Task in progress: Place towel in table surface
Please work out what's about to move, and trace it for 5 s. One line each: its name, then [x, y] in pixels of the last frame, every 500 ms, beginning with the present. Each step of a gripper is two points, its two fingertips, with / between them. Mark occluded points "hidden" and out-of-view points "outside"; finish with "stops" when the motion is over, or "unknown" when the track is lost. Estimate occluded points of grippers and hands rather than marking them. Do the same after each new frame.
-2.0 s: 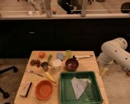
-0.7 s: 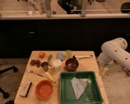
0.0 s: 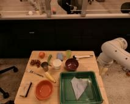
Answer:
robot's right gripper: [101, 75]/[97, 60] [101, 75]/[97, 60] [101, 75]/[97, 60] [99, 78]/[94, 63] [96, 82]/[88, 67] [91, 84]/[84, 70] [91, 85]/[83, 71] [90, 87]/[82, 73] [85, 94]/[74, 80] [82, 96]/[71, 83] [81, 95]/[70, 83]

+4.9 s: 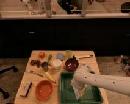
gray folded towel: [79, 87] [79, 87] [79, 87] [78, 87] [77, 87] [77, 87] [77, 88] [74, 82] [71, 77] [68, 72] [70, 70]
robot's right gripper: [81, 95]/[70, 83] [81, 94]/[71, 83] [81, 93]/[72, 81] [81, 94]/[72, 82] [80, 93]/[73, 84] [77, 89]/[75, 87] [76, 88]/[76, 88] [75, 83]/[75, 83] [68, 75]/[67, 74] [67, 73]/[67, 72] [68, 72]/[68, 71]

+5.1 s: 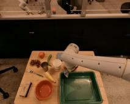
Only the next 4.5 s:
gray folded towel: [70, 70] [74, 65] [78, 62] [82, 62] [86, 62] [87, 62] stops
robot's right gripper: [69, 71]/[68, 70] [73, 66]/[73, 65] [77, 64]/[76, 63] [81, 63]/[80, 63] [85, 64]/[84, 64] [85, 65]/[85, 65] [85, 65]/[85, 65] [85, 64]/[85, 64] [86, 66]/[84, 62] [87, 68]/[83, 59]

